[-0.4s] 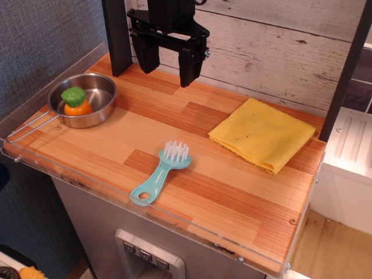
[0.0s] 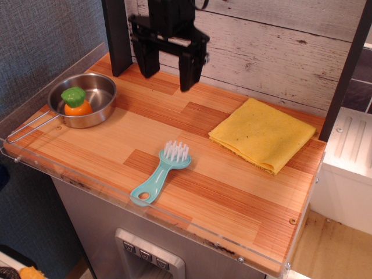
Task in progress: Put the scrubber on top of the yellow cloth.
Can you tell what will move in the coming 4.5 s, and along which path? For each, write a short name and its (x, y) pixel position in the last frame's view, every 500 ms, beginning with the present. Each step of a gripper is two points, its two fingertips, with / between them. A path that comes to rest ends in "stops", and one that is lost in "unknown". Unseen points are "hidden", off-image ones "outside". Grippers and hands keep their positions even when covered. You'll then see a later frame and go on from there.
teal scrub brush: (162, 173) (162, 173) (162, 173) (162, 173) (163, 174) (182, 144) (236, 119) (255, 125) (253, 132) (253, 133)
black robot gripper: (149, 76)/(187, 90) (146, 112)/(183, 128) (143, 147)/(179, 166) (145, 177)/(176, 196) (152, 181)/(169, 192) (173, 152)/(190, 162) (225, 130)/(244, 138) (243, 122)/(267, 131) (212, 113)/(246, 127) (162, 105)/(201, 119)

